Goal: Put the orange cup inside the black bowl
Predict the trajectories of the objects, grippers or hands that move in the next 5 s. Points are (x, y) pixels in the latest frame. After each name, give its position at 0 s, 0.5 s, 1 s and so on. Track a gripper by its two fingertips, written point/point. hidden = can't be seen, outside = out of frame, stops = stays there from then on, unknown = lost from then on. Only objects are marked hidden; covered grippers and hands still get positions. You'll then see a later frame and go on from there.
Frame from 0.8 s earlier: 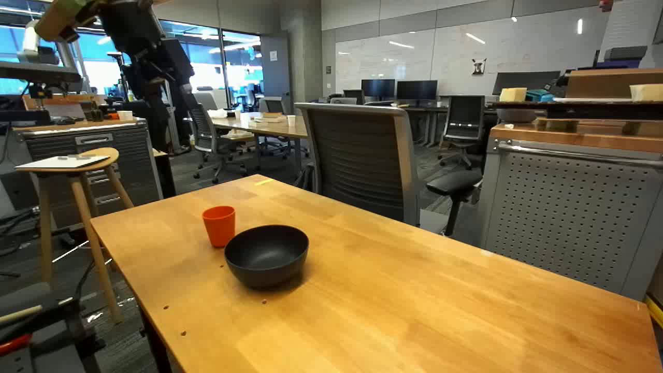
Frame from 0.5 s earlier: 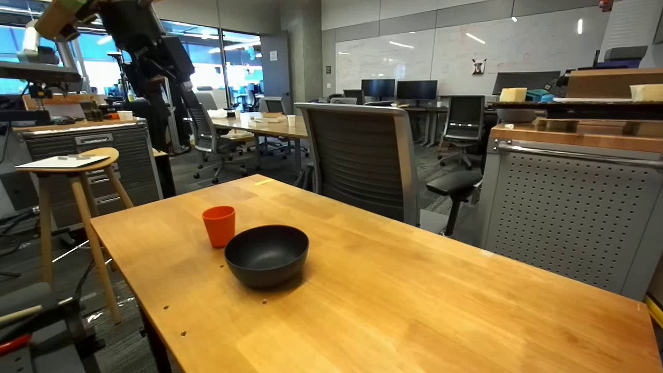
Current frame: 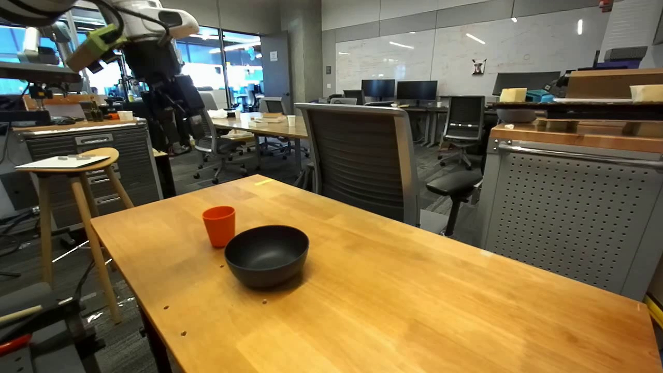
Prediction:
orange cup: (220, 226) (220, 226) (219, 226) (219, 226) (221, 216) (246, 190) (261, 199) (251, 223) (256, 241) (262, 246) (258, 246)
gripper: (201, 137)/(178, 142) (223, 189)/(203, 184) (233, 220)/(215, 211) (228, 230)/(220, 224) (224, 224)/(223, 223) (252, 189)/(251, 189) (280, 183)/(280, 183) (251, 228)/(251, 227) (253, 237)/(250, 231) (246, 221)/(236, 211) (216, 175)/(199, 170)

